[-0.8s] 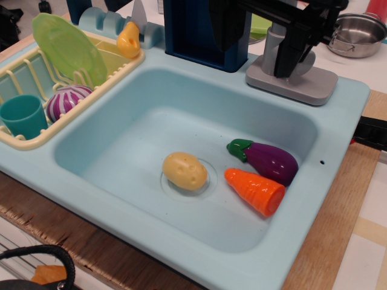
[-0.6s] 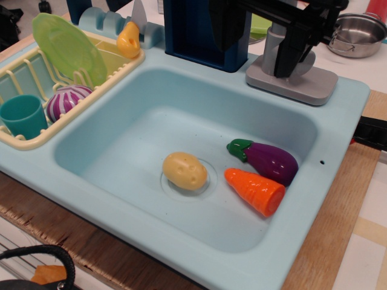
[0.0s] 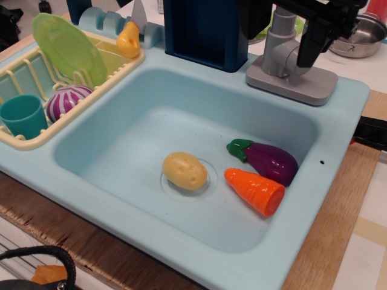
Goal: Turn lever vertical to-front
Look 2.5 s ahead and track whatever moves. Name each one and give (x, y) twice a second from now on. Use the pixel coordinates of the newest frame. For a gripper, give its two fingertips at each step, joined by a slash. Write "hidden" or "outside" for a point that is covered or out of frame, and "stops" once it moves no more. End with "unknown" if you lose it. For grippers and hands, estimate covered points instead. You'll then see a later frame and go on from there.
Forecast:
black robot gripper: (250, 39)/(304, 66) (277, 27)/(330, 55) (294, 23)/(337, 46) (298, 32)/(317, 43) (280, 53)/(293, 59) (236, 97)/(247, 102)

